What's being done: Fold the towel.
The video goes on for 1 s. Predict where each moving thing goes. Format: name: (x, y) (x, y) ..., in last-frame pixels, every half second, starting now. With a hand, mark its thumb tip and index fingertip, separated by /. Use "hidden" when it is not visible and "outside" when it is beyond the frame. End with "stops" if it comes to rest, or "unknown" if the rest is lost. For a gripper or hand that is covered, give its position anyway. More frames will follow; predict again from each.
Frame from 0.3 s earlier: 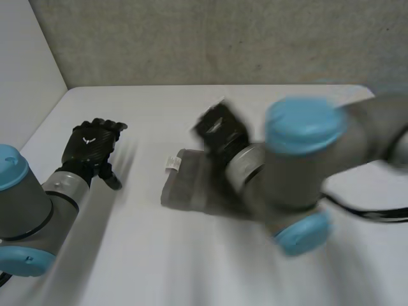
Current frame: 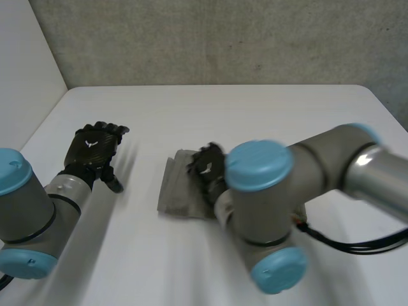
gray towel: (231, 185) (231, 185) (220, 180)
left robot hand: (120, 190)/(127, 130) (124, 194)/(132, 135) (134, 153)/(136, 85)
right robot hand: (200, 188)/(189, 169) (288, 201)/(280, 187) (190, 184)/(181, 173)

